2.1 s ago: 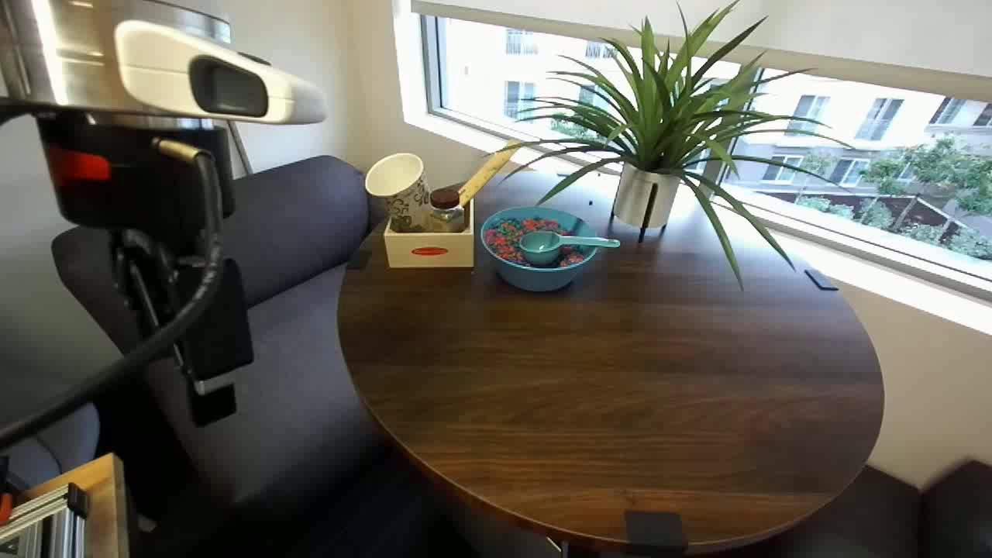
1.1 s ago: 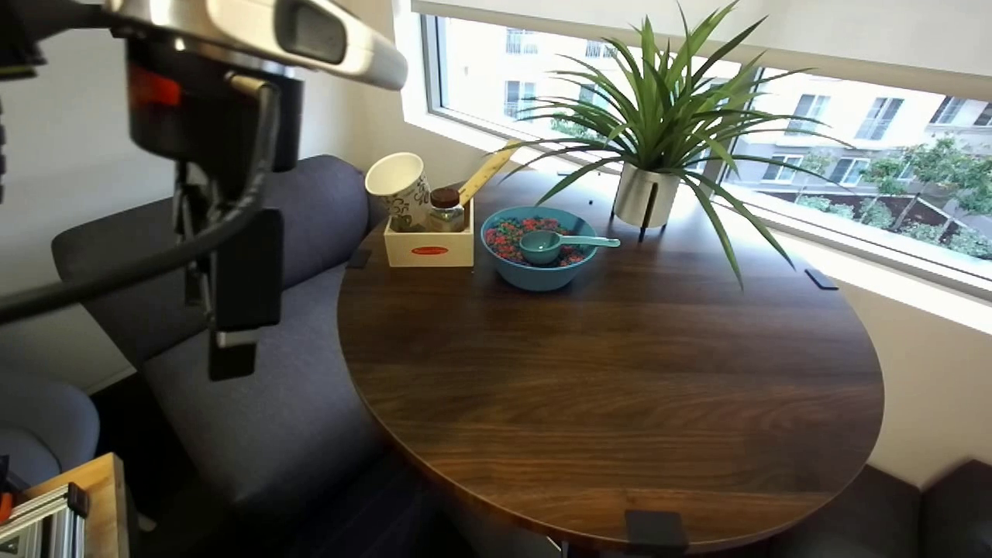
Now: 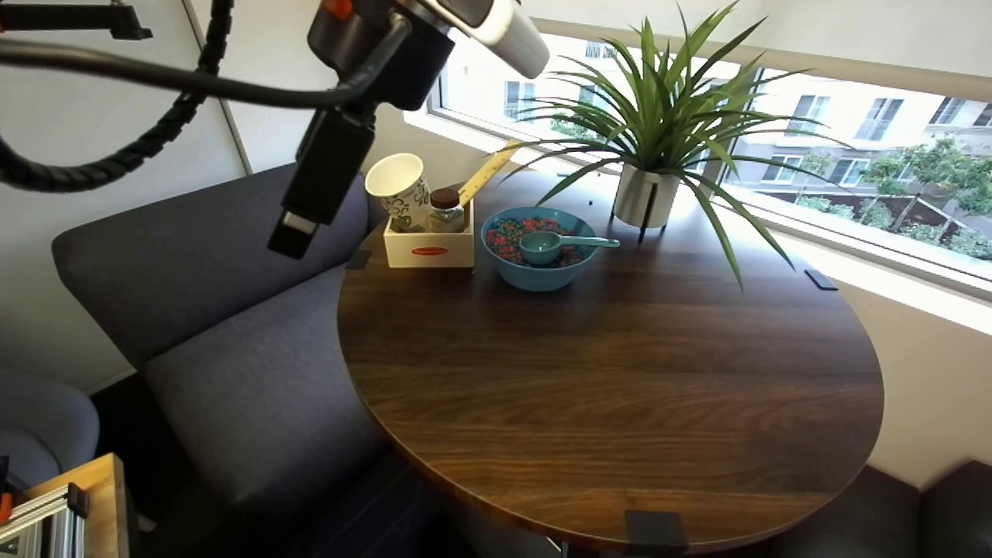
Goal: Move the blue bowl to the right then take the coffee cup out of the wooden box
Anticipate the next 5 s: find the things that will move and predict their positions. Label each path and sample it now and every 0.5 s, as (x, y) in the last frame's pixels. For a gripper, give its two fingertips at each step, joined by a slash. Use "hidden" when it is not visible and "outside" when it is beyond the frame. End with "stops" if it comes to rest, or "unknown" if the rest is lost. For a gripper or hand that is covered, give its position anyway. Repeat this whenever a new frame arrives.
blue bowl of colorful beads: (539, 248) (539, 248) (539, 248) (539, 248) (539, 248) (539, 248) (539, 248) (539, 248) (543, 250) (555, 256) (604, 285)
teal measuring scoop: (558, 245) (558, 245) (558, 245) (558, 245) (558, 245) (558, 245) (558, 245) (558, 245) (562, 246) (576, 251) (628, 280)
gripper: (288, 256)/(308, 201) (268, 249)/(304, 198) (326, 237)/(351, 183) (457, 239)/(459, 182) (517, 258)/(504, 206) (518, 283)/(506, 233) (495, 289)/(496, 240) (517, 288)/(526, 241) (526, 300)/(532, 275) (545, 282)/(545, 278) (598, 317)/(599, 312)

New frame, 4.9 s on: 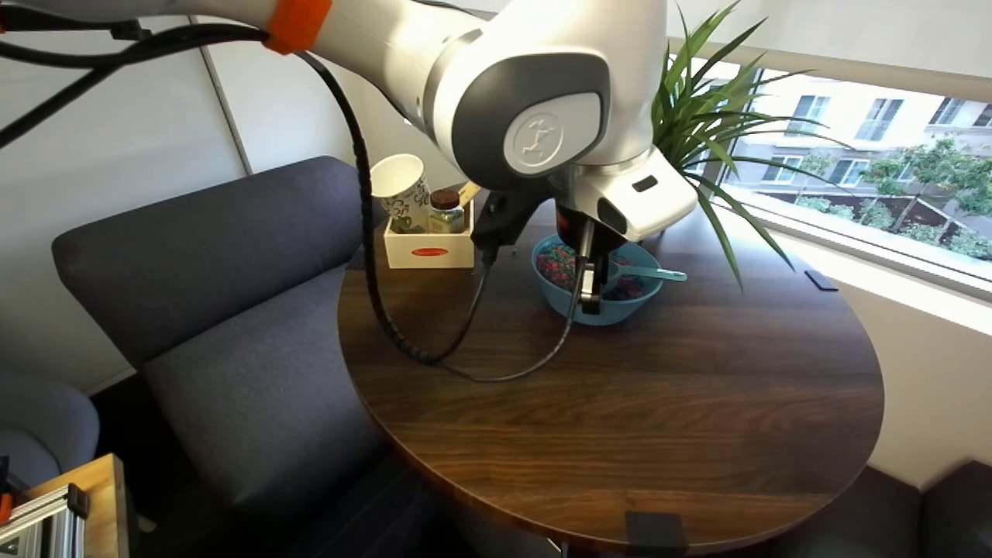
blue bowl of colorful beads: (597, 277) (647, 336) (625, 373) (582, 345) (575, 343) stops
teal measuring scoop: (620, 271) (678, 333) (655, 371) (610, 340) (601, 346) stops
gripper: (589, 309)/(590, 305) (633, 380)/(635, 375) (591, 418)/(593, 412) (549, 380)/(551, 374) (539, 399)/(549, 372) (546, 323)/(557, 254) (405, 184)/(403, 125) (349, 180)/(327, 136) (380, 175)/(358, 128) (414, 207)/(393, 167) (392, 209)/(384, 193)

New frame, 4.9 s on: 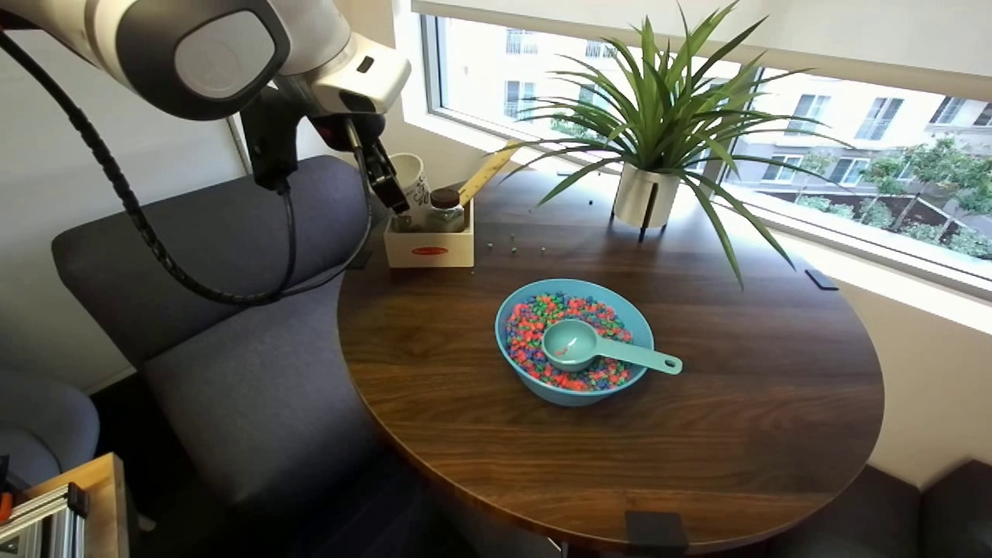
patterned paper coffee cup: (403, 194) (398, 188) (392, 146) (458, 126) (479, 162) (466, 212) (476, 221) (521, 223) (541, 236) (542, 242) (547, 242)
gripper: (403, 210)/(392, 186) (382, 205)/(381, 204) (377, 159)/(377, 157) (444, 115)/(443, 114) (468, 134)/(468, 133) (450, 214)/(450, 213) (451, 211)/(452, 209) (518, 217)/(519, 215) (523, 231)/(524, 230) (520, 231)/(521, 230) (531, 222)/(534, 219)

